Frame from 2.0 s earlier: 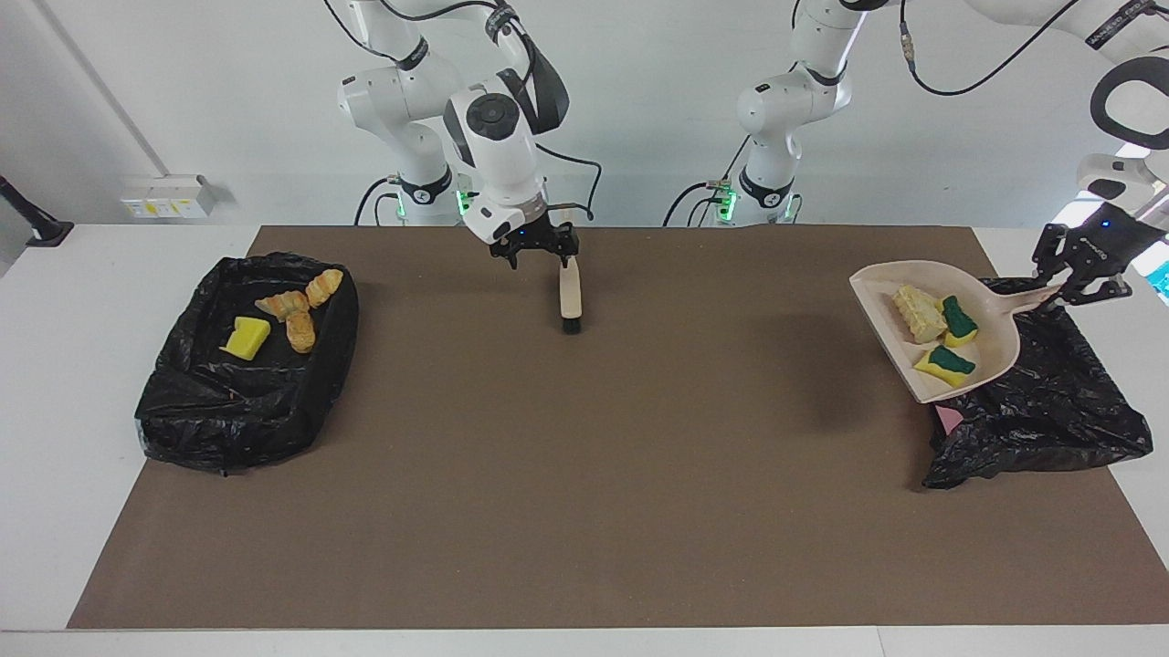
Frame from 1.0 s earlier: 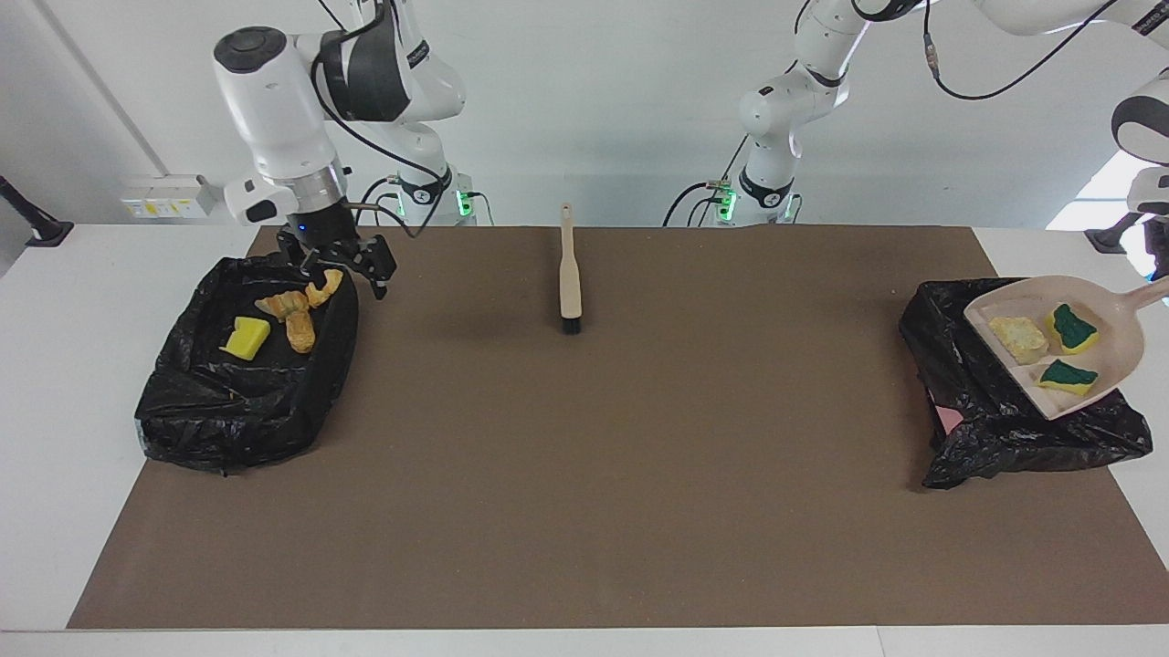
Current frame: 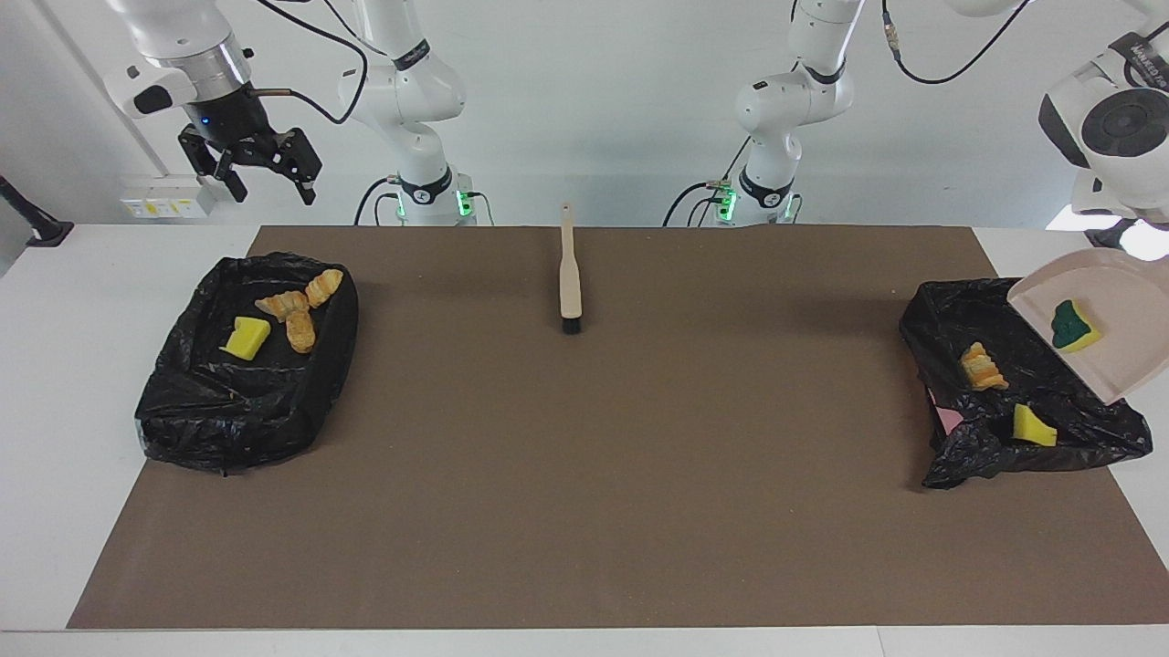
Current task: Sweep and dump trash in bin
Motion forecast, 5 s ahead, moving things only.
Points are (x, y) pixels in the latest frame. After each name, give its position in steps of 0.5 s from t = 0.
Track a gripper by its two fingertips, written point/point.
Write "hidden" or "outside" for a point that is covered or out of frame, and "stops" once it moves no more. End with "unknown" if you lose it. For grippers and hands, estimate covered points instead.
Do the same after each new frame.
beige dustpan: (1101, 319) (1112, 299) (1114, 299) (1074, 328) (993, 354) (939, 361) (875, 358) (807, 359) (732, 370) (655, 393) (616, 412)
yellow and green sponge piece: (1074, 327) (1023, 347) (1022, 355) (1025, 356) hidden (1025, 356) stops
robot's left gripper: outside outside outside (1149, 228)/outside (1042, 256)/(1066, 264) (959, 266)/(982, 271) (867, 269)/(889, 270) (786, 266)/(806, 265) (696, 281)/(714, 280) (636, 317)/(653, 317) (604, 333)/(621, 334)

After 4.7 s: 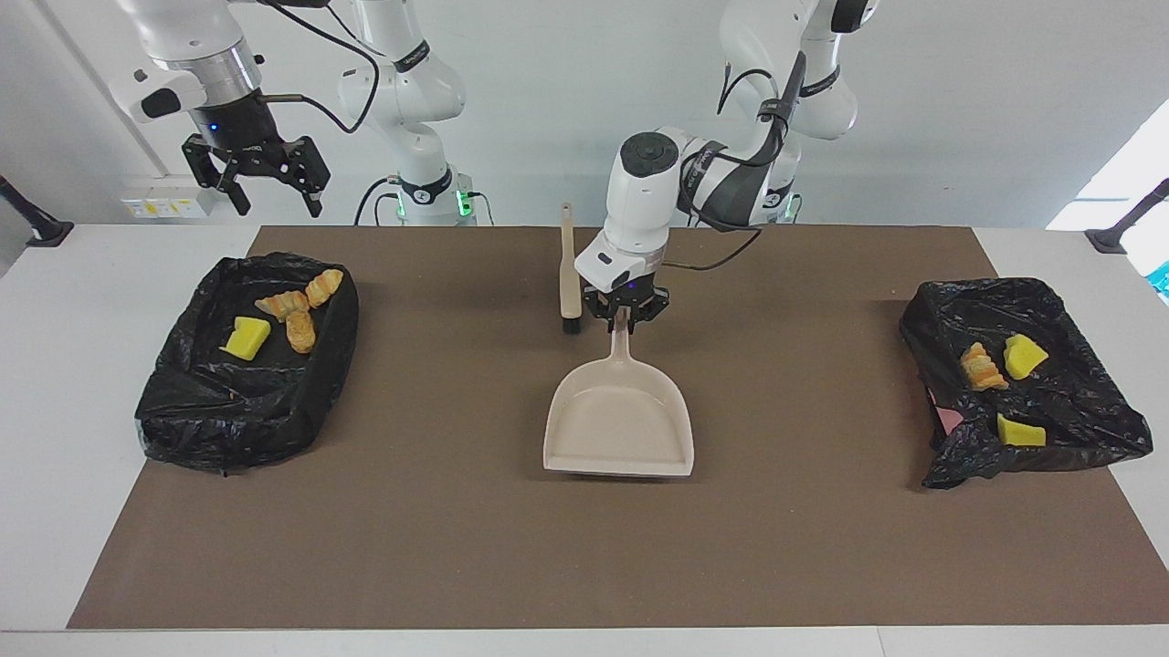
robot's left gripper: (613, 330)/(629, 331) (600, 333)/(617, 334) (597, 345)/(614, 345) (599, 350)/(639, 350) (651, 354)/(703, 351) (743, 337)/(802, 337) (834, 326)/(894, 330) (887, 323)/(948, 327) (915, 309)/(977, 311) (933, 277)/(997, 281) (939, 260)/(1003, 263)

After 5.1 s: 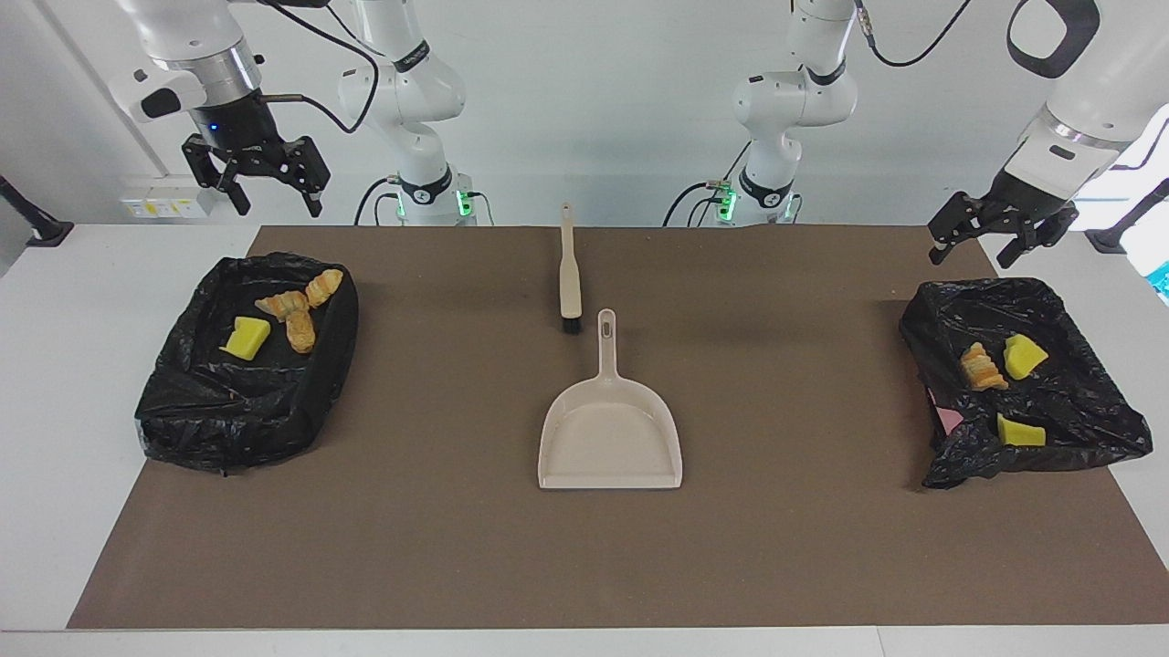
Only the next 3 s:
robot's left gripper: (938, 259)/(1002, 262) (937, 258)/(1000, 261) (929, 253)/(991, 256) (919, 244)/(982, 248) (901, 239)/(965, 243) stops

